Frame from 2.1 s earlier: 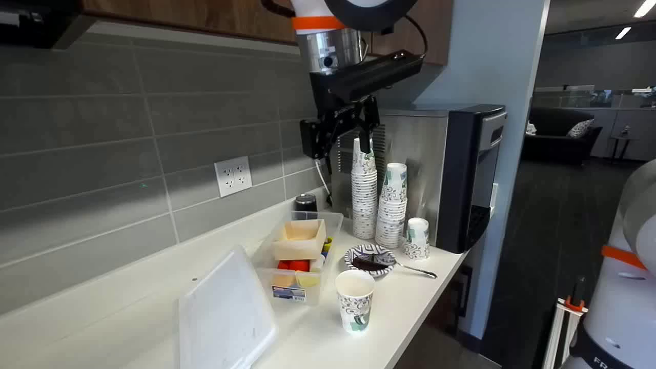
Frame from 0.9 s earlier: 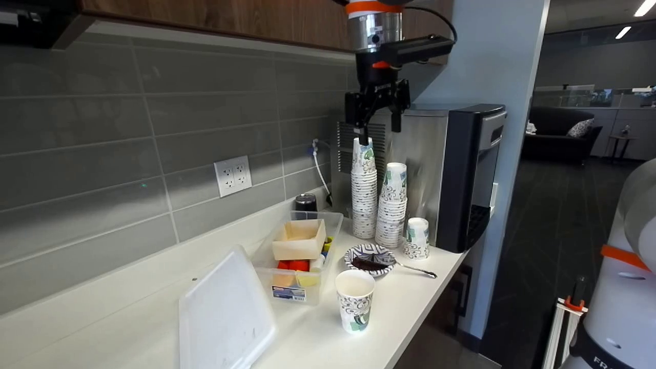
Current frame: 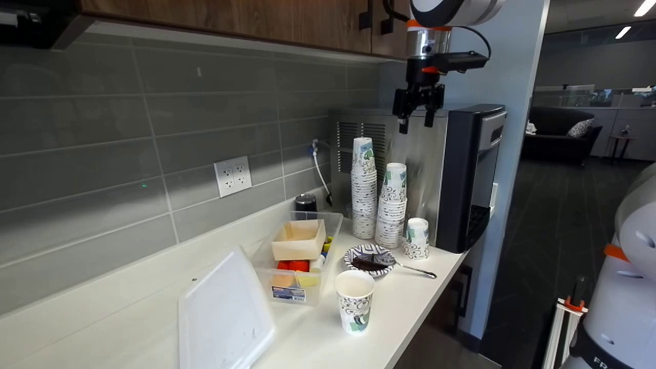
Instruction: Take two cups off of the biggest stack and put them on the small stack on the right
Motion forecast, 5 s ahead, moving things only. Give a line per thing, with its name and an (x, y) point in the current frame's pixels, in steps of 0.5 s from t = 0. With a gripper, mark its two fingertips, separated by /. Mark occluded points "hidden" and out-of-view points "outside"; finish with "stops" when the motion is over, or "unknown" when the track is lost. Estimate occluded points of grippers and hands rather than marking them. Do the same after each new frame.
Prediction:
gripper: (428, 127)/(405, 133) (411, 131)/(391, 137) (398, 132)/(379, 138) (384, 127)/(366, 134) (376, 129)/(361, 138) (369, 130)/(357, 141) (366, 138)/(354, 149) (363, 139)/(351, 150) (359, 142)/(352, 149) (358, 143)/(357, 143) (359, 142)/(358, 143)

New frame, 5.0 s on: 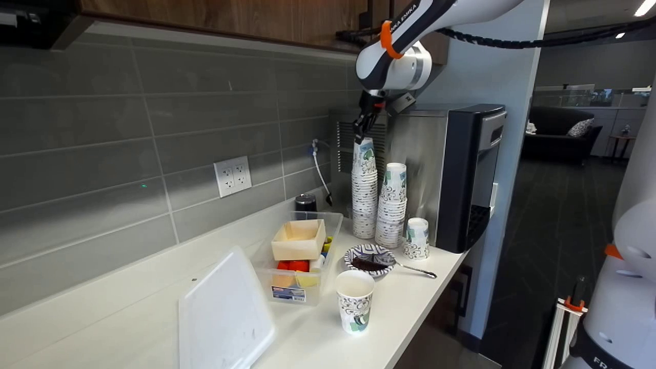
two nested patterned paper cups: (364, 157) (365, 151) (367, 145) (370, 132) (375, 124) (389, 129) (408, 142) (418, 159) (426, 177) (425, 193) (421, 199)
gripper: (359, 142)/(358, 143) (361, 135)/(360, 136) (364, 128)/(363, 128) (367, 114)/(366, 115) (371, 102)/(370, 103) (386, 106)/(385, 106) (409, 117)/(407, 117) (424, 135)/(422, 135) (422, 156)/(421, 156) (421, 173)/(419, 173) (415, 181)/(413, 181)

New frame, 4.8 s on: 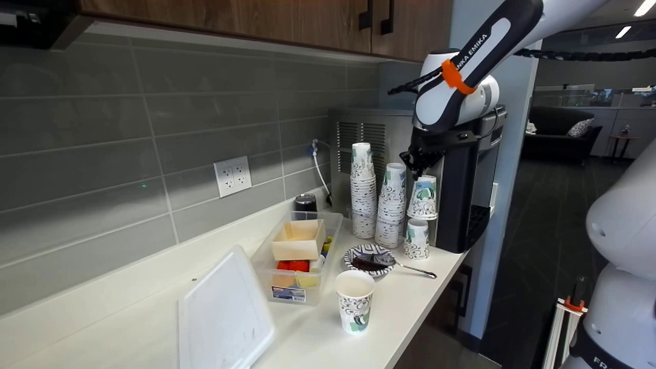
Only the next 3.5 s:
two nested patterned paper cups: (423, 198) (417, 201) (413, 202) (416, 203) (415, 204) (416, 213) (417, 225) (417, 233)
gripper: (418, 178)/(416, 178) (409, 182)/(407, 183) (405, 183)/(403, 184) (409, 185)/(407, 186) (408, 189)/(406, 189) (412, 192)/(410, 192) (418, 191)/(414, 192) (424, 189)/(404, 191)

